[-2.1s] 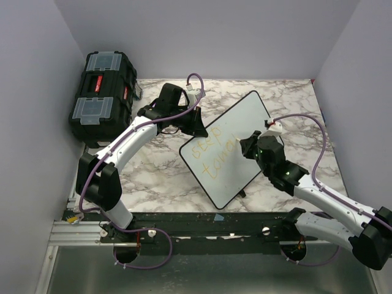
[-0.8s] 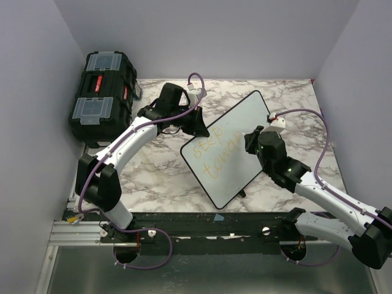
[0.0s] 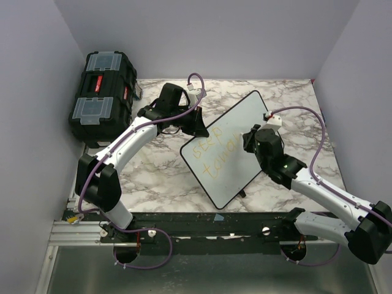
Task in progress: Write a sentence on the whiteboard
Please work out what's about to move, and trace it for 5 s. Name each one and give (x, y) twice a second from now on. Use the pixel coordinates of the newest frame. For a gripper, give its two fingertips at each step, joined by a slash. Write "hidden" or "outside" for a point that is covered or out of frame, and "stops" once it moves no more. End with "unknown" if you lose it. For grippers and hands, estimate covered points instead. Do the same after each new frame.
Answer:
yellow-ink marker: (244, 136) (244, 138) (246, 141) (246, 136) (241, 126) (242, 129) (244, 135) (248, 139) (251, 139) (249, 141) (239, 156)
robot's right gripper: (244, 135)/(246, 135) (242, 136)/(244, 136) (245, 142)/(246, 142) (246, 136)/(247, 136) (240, 124)/(242, 124) (240, 125)/(241, 125) (244, 134)/(245, 134) (247, 139)/(249, 139) (252, 139)/(253, 139) (252, 137)/(253, 138) (242, 151)/(244, 151)

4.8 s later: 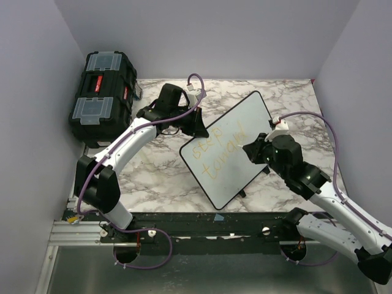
yellow-ink marker: (244, 148) (230, 168) (230, 179) (230, 180) (230, 180) (230, 180) (229, 178) (228, 177) (224, 178) (220, 180) (222, 182)
robot's right gripper: (245, 146)/(246, 146) (230, 168)/(231, 167) (230, 178)/(232, 178) (232, 180)/(233, 179) (230, 179)/(231, 179) (230, 179)/(231, 179) (231, 177)/(232, 177) (229, 176)/(230, 175) (224, 176)/(225, 176) (220, 178)/(221, 177) (223, 181)/(224, 181)

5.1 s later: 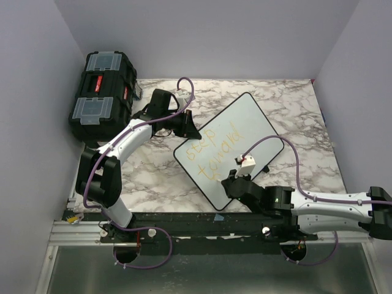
yellow-ink marker: (223, 183) (222, 177) (221, 182) (220, 187) (224, 184) (230, 176) (230, 178) (229, 178) (233, 178) (234, 176) (229, 176)
robot's right gripper: (224, 180)/(225, 180) (222, 174)/(223, 174) (224, 181)/(225, 181) (224, 189)/(225, 189) (218, 183)/(220, 183) (232, 175)/(234, 175) (228, 176)/(230, 176) (229, 176)/(230, 176) (232, 177)/(234, 176) (234, 175)/(235, 175) (228, 173)/(230, 173)

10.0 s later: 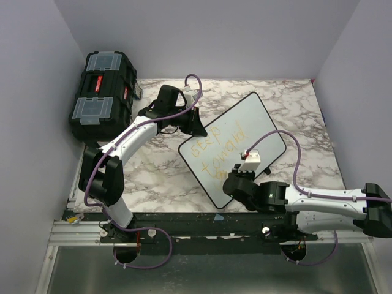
yellow-ink marker: (230, 176) (227, 175) (229, 174) (232, 171) (235, 168) (237, 167) (235, 169) (234, 169) (234, 172) (235, 174) (236, 171)
robot's right gripper: (231, 173)/(232, 173) (230, 170)/(232, 170) (229, 172)/(230, 172) (234, 176)/(235, 176) (240, 164)/(242, 164) (237, 168)/(238, 168) (236, 167)/(237, 167) (234, 167)/(235, 167) (235, 172)/(236, 172) (237, 173)/(238, 173) (237, 169)/(238, 169)

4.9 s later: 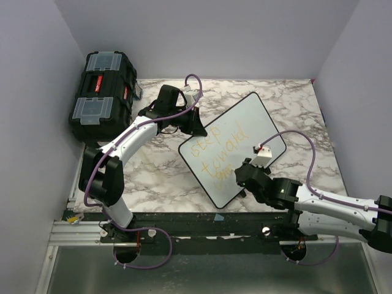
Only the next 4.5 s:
yellow-ink marker: (236, 171) (235, 168) (235, 168) (239, 172) (241, 169) (239, 166) (245, 160) (242, 161) (238, 162) (242, 160)
robot's right gripper: (237, 170)/(239, 170) (235, 166)/(236, 166) (235, 166)/(236, 166) (240, 171)/(241, 171) (242, 167)/(243, 167) (240, 164)/(242, 164) (246, 158)/(247, 158) (243, 159)/(244, 160) (238, 160)/(240, 160) (243, 158)/(244, 158)

